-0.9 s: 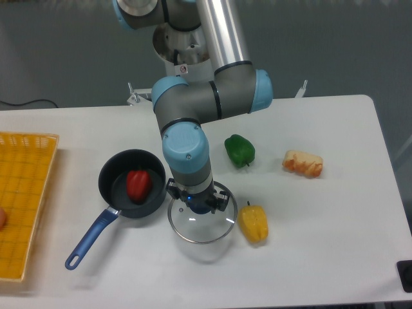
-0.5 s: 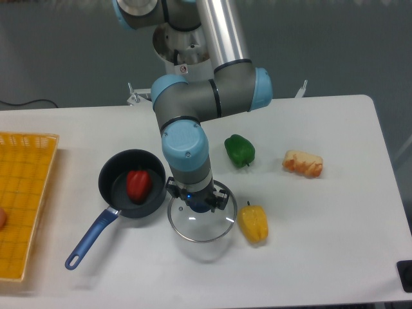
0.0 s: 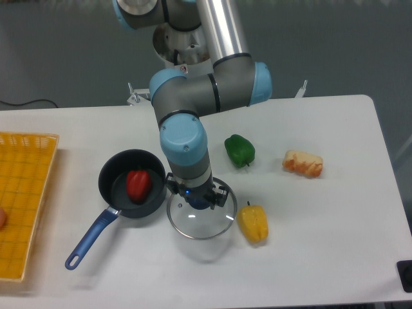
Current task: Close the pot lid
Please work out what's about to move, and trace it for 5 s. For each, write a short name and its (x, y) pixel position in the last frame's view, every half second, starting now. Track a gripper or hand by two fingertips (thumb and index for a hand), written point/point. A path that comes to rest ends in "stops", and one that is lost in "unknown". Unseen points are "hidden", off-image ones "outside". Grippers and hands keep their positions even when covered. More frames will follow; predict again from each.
glass pot lid with blue knob: (202, 208) (194, 196) (169, 192) (151, 187) (142, 183) (138, 181) (135, 181) stops
yellow bell pepper: (253, 223) (253, 223) (253, 223) (253, 231) hidden hidden hidden hidden hidden (244, 240) (244, 230)
human hand: outside outside (243, 242)/(270, 238) (245, 248)/(266, 241) outside outside outside outside outside (232, 251)/(259, 247) (220, 272)/(237, 271)
gripper: (212, 207)/(191, 201) (206, 196)/(185, 189) (175, 193)/(155, 185) (156, 186)/(138, 177) (148, 183)/(131, 174) (145, 182)/(128, 173) (142, 181)/(125, 171) (141, 181)/(124, 171) stops

